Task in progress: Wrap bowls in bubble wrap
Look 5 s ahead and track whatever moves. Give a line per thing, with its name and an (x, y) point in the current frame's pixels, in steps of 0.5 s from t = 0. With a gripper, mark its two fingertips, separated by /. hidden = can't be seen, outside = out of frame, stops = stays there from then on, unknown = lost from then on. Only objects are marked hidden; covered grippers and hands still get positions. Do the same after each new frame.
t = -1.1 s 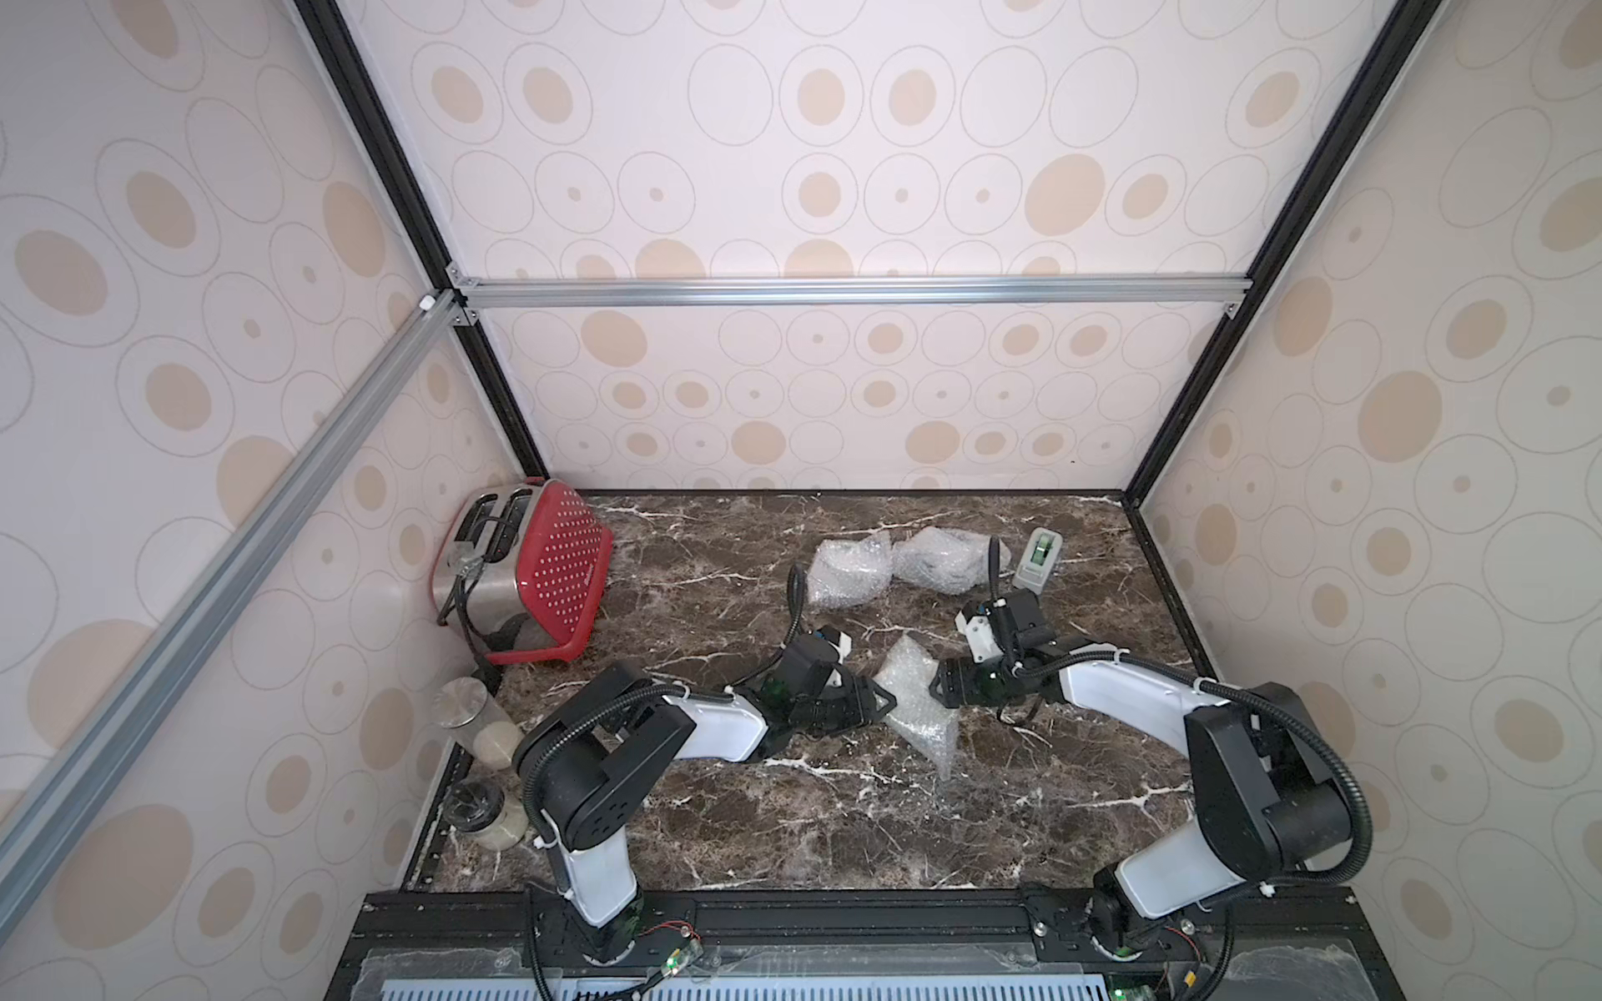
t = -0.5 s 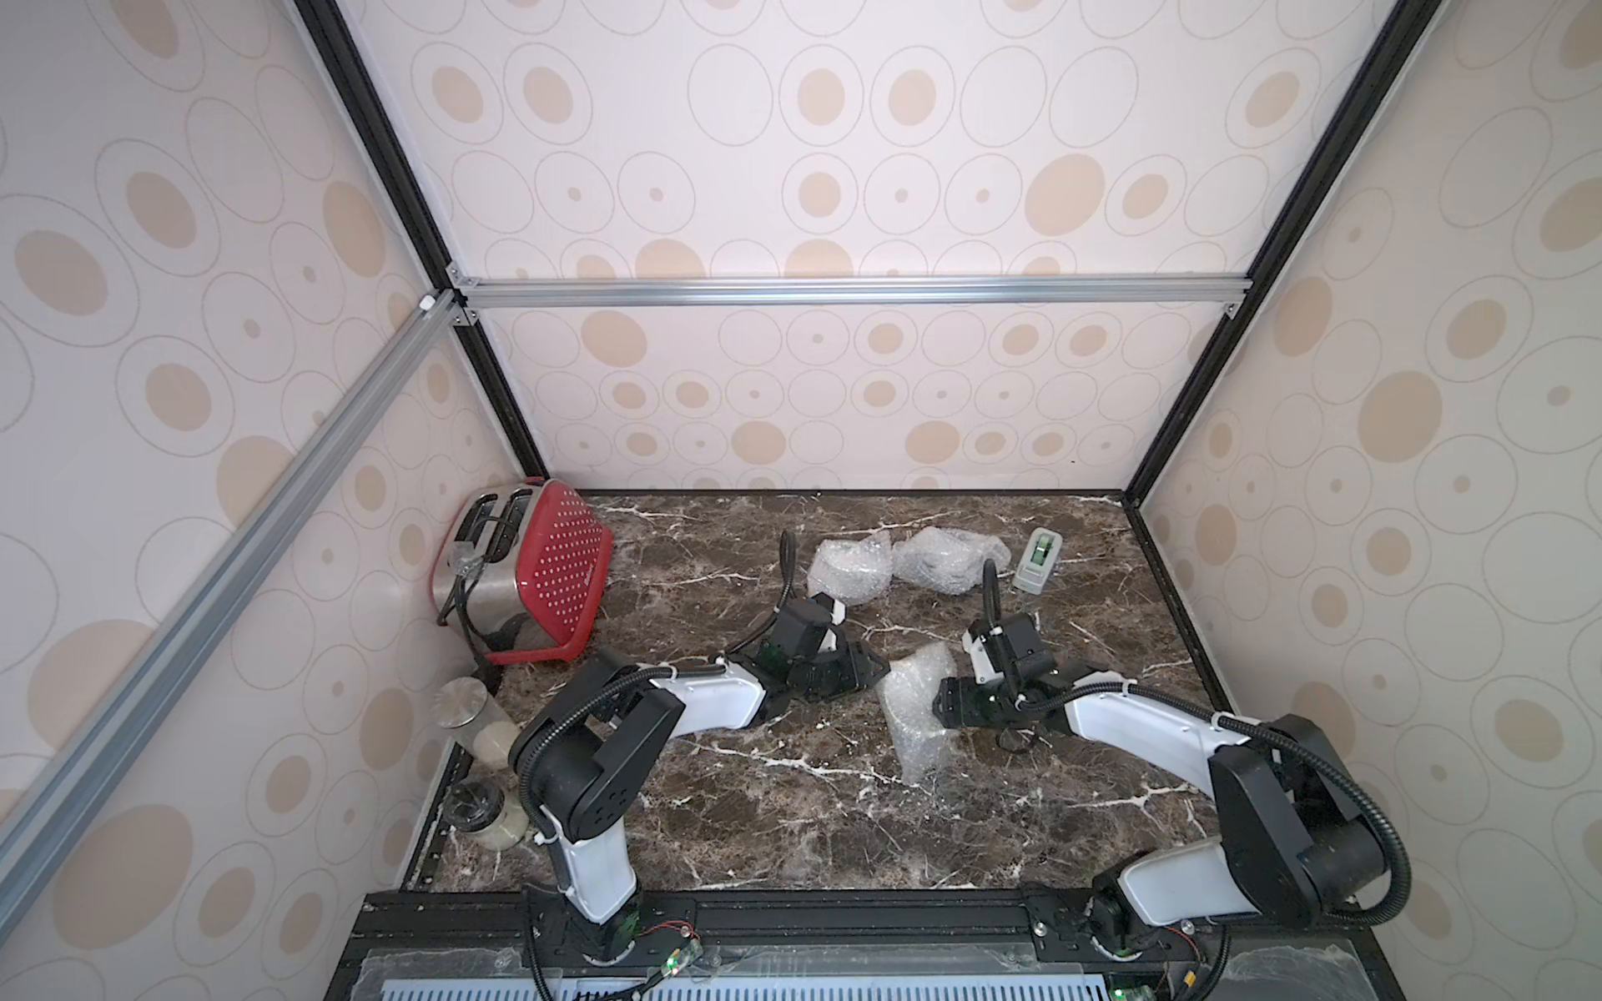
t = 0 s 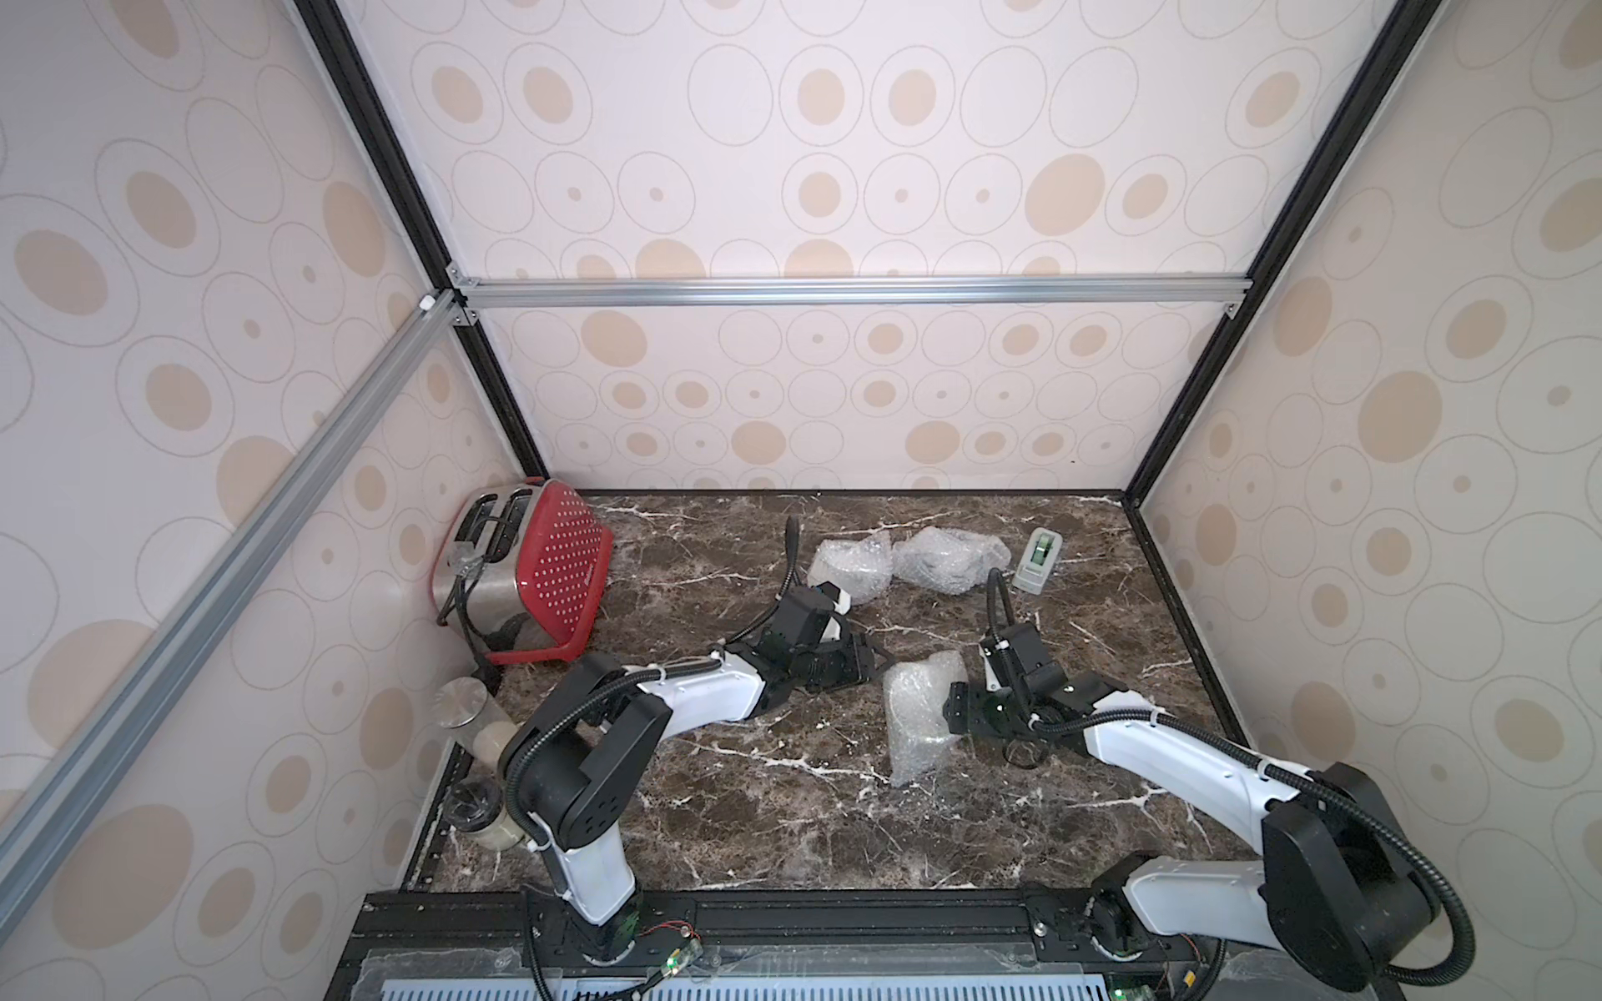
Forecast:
bubble-wrapped bowl: (926, 711) (929, 711) (929, 711) (926, 707) (914, 687) (897, 657) stops
robot's left gripper: (868, 667)/(892, 660) (878, 700)/(914, 698) (865, 713)/(904, 711) (774, 688)/(814, 675) (716, 696)/(756, 675) (640, 700)/(685, 668) (554, 694)/(617, 651) (537, 694)/(606, 663) (566, 663)/(632, 648) (595, 637)/(658, 632) (596, 634)/(660, 630)
robot's right gripper: (947, 711)/(995, 717) (951, 680)/(994, 687) (949, 700)/(990, 707) (963, 755)/(981, 763) (928, 738)/(944, 746) (900, 693)/(918, 699) (982, 636)/(1036, 640) (1073, 643)/(1140, 663) (1041, 624)/(1106, 634) (1020, 625)/(1081, 628) (1019, 626)/(1080, 629)

